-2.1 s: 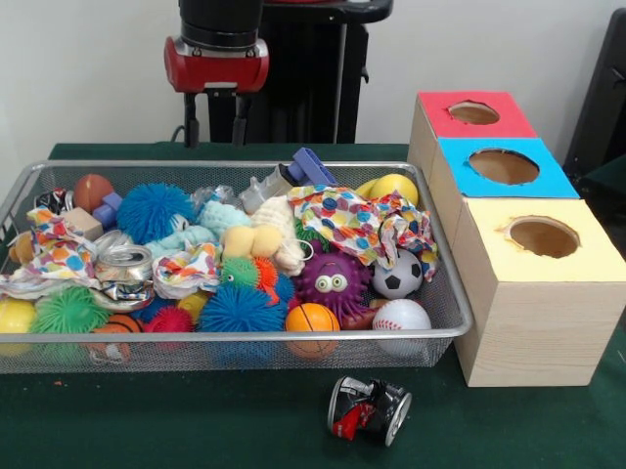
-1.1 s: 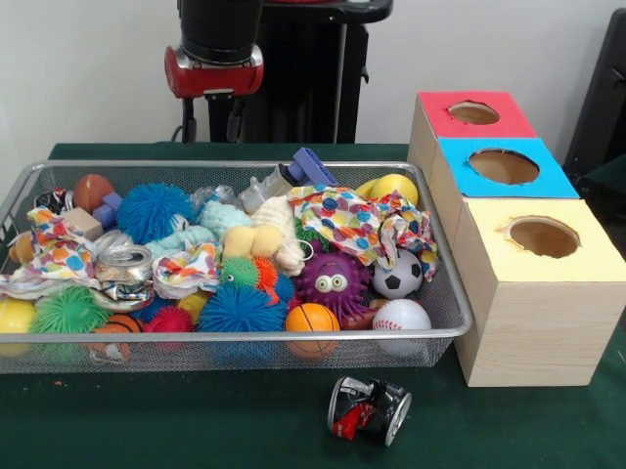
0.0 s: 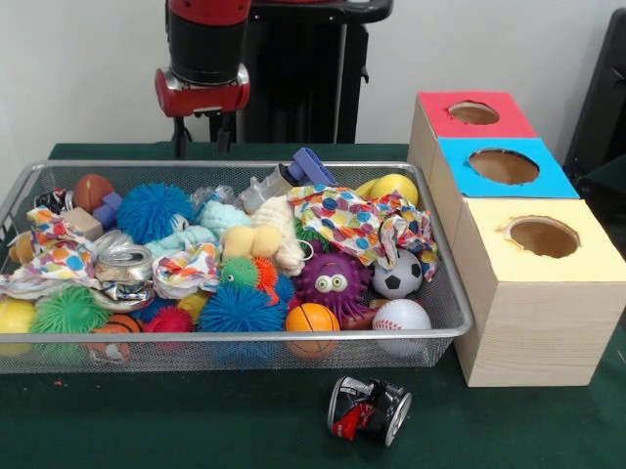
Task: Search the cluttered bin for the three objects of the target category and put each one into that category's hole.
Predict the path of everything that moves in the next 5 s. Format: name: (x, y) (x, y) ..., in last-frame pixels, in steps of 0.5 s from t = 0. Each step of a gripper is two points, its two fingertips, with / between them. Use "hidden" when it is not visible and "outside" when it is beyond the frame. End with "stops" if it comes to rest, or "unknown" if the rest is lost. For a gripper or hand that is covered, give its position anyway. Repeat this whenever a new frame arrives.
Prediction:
crushed clear plastic bottle: (216, 201) (216, 201) (216, 201) (216, 201) (216, 201) (217, 200) (217, 198) (211, 198) (204, 199) (200, 198) (196, 197)
gripper: (214, 154)/(184, 158) (214, 154)/(183, 158) (216, 156)/(186, 161) (225, 162)/(195, 168) (233, 168)/(204, 174) (234, 188)/(206, 195) (227, 213)/(199, 220) (218, 216)/(194, 222) (198, 224)/(198, 224) (197, 222)/(197, 222) (184, 197)/(184, 197)

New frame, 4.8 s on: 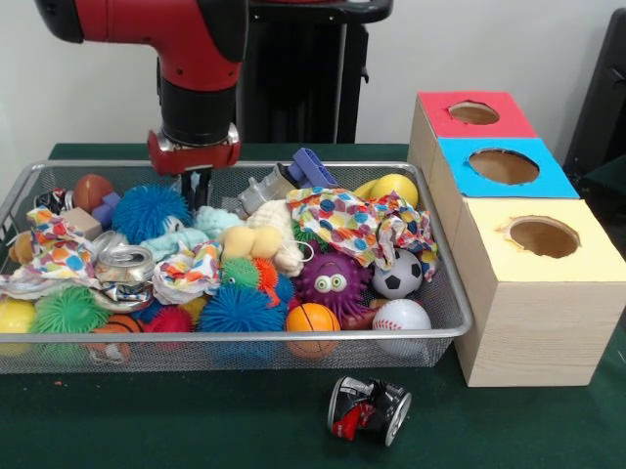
gripper: (188, 206)/(188, 206) (177, 168)/(177, 168) (168, 152)/(168, 152) (180, 148)/(149, 151) (160, 151)/(129, 152) (150, 159)/(119, 157) (149, 158)/(118, 152) (148, 157)/(118, 150) (148, 157)/(119, 148) (157, 151)/(128, 141) (167, 140)/(138, 129)

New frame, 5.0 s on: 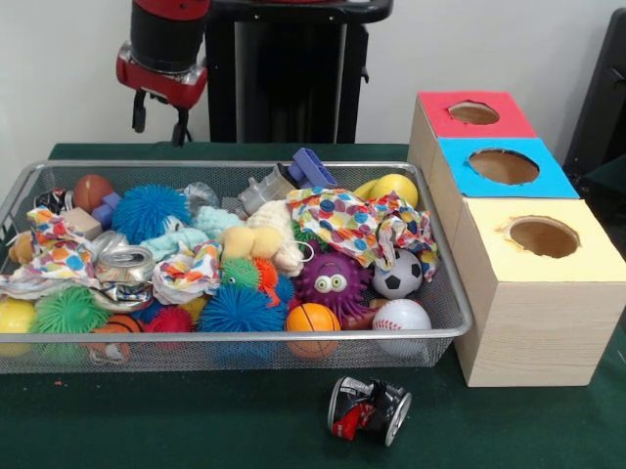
gripper: (166, 140)/(137, 130) (168, 136)/(138, 125) (170, 138)/(141, 126) (181, 145)/(152, 134) (191, 152)/(163, 141) (193, 164)/(165, 153) (186, 171)/(159, 161) (186, 171)/(159, 161) (187, 171)/(160, 161) (188, 171)/(161, 160) (195, 171)/(167, 161)

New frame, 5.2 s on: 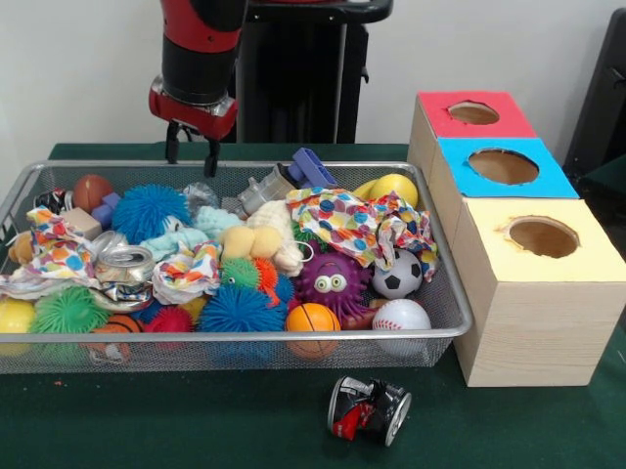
gripper: (198, 171)/(170, 161) (202, 172)/(174, 162) (203, 173)/(175, 162) (227, 176)/(199, 166) (240, 173)/(212, 163) (225, 180)/(197, 169) (202, 192)/(173, 181) (193, 197)/(165, 186) (191, 199)/(164, 188) (189, 205)/(162, 194) (186, 208)/(161, 198)

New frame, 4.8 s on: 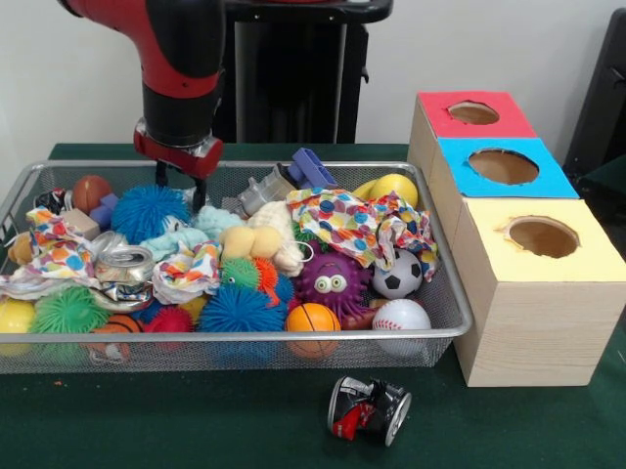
crushed clear plastic bottle: (192, 205) (190, 206) (190, 206) (195, 204) (202, 198) (210, 188) (218, 172) (226, 155) (237, 142) (262, 131) (296, 126)
gripper: (187, 208)/(160, 198) (184, 208)/(162, 200) (185, 208)/(164, 200) (197, 199)/(178, 192) (203, 191)/(183, 184) (208, 180)/(188, 174) (216, 162)/(196, 157) (225, 145)/(204, 139) (237, 133)/(216, 128) (265, 124)/(243, 120) (301, 121)/(278, 117)

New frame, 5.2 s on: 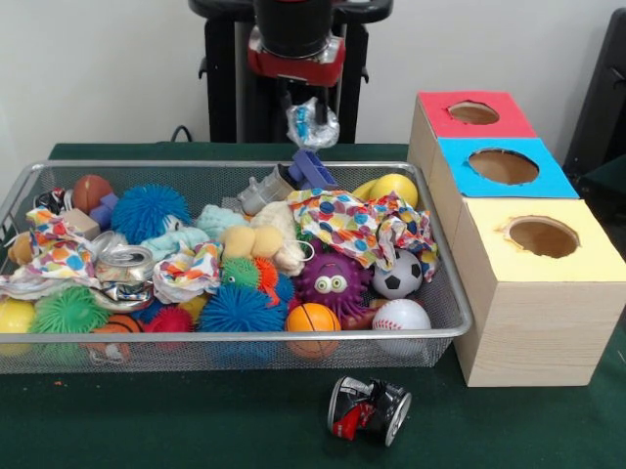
crushed clear plastic bottle: (313, 125) (352, 125) (397, 115) (430, 104) (448, 102) (457, 102) (463, 103) (466, 105) (478, 110) (494, 115) (500, 118)
gripper: (311, 121)/(288, 117) (355, 122)/(331, 119) (403, 108)/(379, 106) (426, 98)/(403, 94) (447, 98)/(424, 94) (453, 97)/(430, 93) (461, 100)/(438, 96) (462, 101)/(439, 96) (475, 107)/(451, 102) (494, 112)/(470, 107) (498, 116)/(474, 111)

